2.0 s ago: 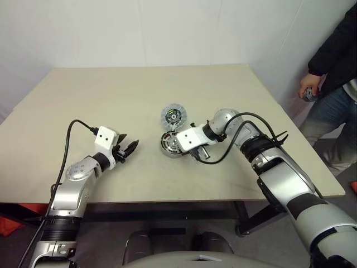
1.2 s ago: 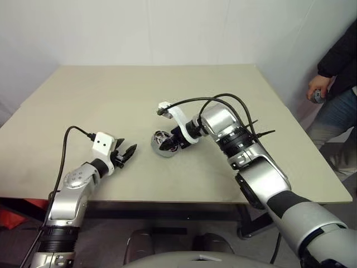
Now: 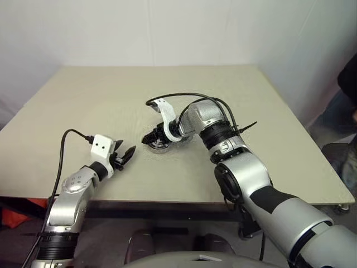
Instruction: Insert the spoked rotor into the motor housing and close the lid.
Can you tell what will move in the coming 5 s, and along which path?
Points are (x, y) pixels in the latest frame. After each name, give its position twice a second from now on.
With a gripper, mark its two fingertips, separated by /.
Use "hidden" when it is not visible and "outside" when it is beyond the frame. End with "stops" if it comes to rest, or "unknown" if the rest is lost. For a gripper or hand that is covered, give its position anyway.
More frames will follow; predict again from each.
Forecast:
round gray motor lid: (184, 135) (184, 135) (181, 134) (175, 131) (168, 129) (162, 131) (158, 138) stops
left gripper: (123, 140)/(136, 146) (128, 135)/(139, 141) (129, 133)/(141, 140) (128, 135)/(140, 141) (127, 136)/(139, 142) (126, 137)/(138, 143) (126, 136)/(137, 142) (126, 136)/(137, 142) (126, 133)/(137, 139) stops
right gripper: (142, 142)/(145, 138) (175, 117)/(178, 117) (195, 110)/(198, 110) (182, 119)/(185, 119) (170, 128)/(173, 127) (159, 134)/(162, 133) (154, 141)/(157, 140) (156, 136)/(159, 135) (149, 131)/(154, 125) (147, 137)/(156, 126) (146, 140)/(157, 127)

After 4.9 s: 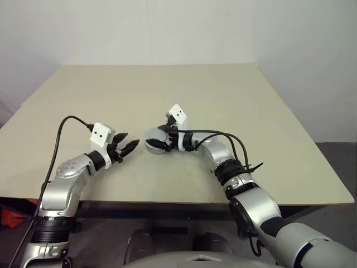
left gripper: (128, 133)/(139, 140) (122, 130)/(134, 137) (116, 128)/(128, 134) (116, 130)/(128, 136) (116, 131)/(127, 136) (115, 131)/(127, 136) (115, 131)/(127, 135) (122, 131)/(133, 130) (145, 135)/(146, 121) (143, 141)/(143, 136) (142, 146)/(144, 143)

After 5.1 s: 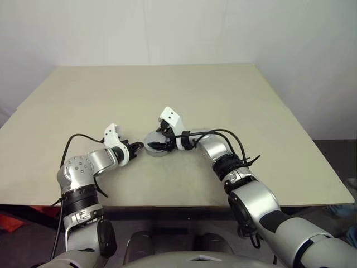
left gripper: (142, 147)/(144, 144) (146, 141)/(149, 136) (146, 139)/(149, 134) (147, 142)/(149, 137) (147, 143)/(150, 138) (148, 143)/(150, 138) (148, 143)/(151, 139) (147, 144)/(150, 139) (146, 145)/(149, 140) (144, 145)/(147, 140) (143, 145)/(145, 140)
right gripper: (147, 144)/(156, 131) (148, 144)/(156, 131) (147, 145)/(156, 130) (146, 146)/(157, 130) (148, 146)/(157, 131) (152, 132)/(165, 123) (176, 139)/(181, 140) (166, 142)/(177, 148) (157, 134)/(169, 144) (154, 133)/(166, 144) (154, 134)/(164, 144)

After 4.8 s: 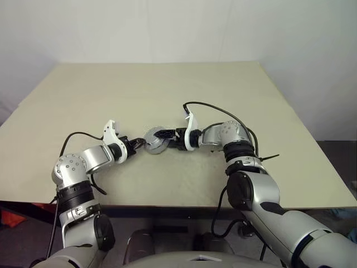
round silver motor housing: (157, 141) (156, 140) (155, 138) (155, 135) (158, 128) (158, 110) (158, 98) (149, 94) (141, 99) (139, 102) (140, 102)
round gray motor lid: (156, 137) (155, 136) (154, 134) (153, 131) (156, 124) (157, 106) (157, 93) (148, 90) (140, 94) (138, 97) (139, 97)
left gripper: (143, 145)/(146, 140) (142, 145)/(145, 140) (141, 136)/(144, 131) (140, 128)/(143, 123) (139, 126)/(142, 120) (131, 120)/(134, 113) (122, 118)/(124, 106) (132, 113)/(128, 96) (140, 109)/(131, 91) (137, 109)/(127, 89) (140, 108)/(133, 90)
right gripper: (153, 134)/(164, 144) (155, 135)/(163, 143) (155, 130)/(163, 139) (155, 126)/(163, 136) (159, 117)/(164, 129) (162, 101)/(164, 114) (164, 89)/(164, 103) (154, 84)/(156, 100) (146, 87)/(150, 104) (144, 90)/(150, 107) (144, 90)/(149, 106)

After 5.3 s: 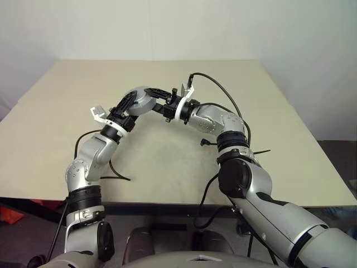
round silver motor housing: (140, 102) (140, 101) (131, 108) (101, 121) (97, 132) (92, 136) (87, 139) (87, 141) (98, 142) (103, 141) (100, 140)
round gray motor lid: (139, 97) (139, 96) (130, 104) (100, 119) (96, 129) (92, 133) (87, 137) (87, 139) (97, 139) (102, 138) (99, 137)
left gripper: (141, 107)/(137, 91) (141, 107)/(137, 91) (131, 113)/(128, 99) (101, 126)/(99, 114) (96, 135)/(94, 123) (91, 140)/(88, 125) (86, 146)/(83, 126) (86, 149)/(83, 128) (101, 155)/(99, 135) (123, 157)/(126, 142) (143, 132)/(153, 128)
right gripper: (144, 89)/(149, 106) (143, 85)/(150, 104) (153, 79)/(157, 100) (156, 86)/(161, 106) (156, 87)/(161, 106) (155, 88)/(160, 108) (154, 90)/(160, 110) (154, 92)/(159, 111) (153, 94)/(159, 113) (157, 96)/(163, 111) (177, 107)/(183, 109)

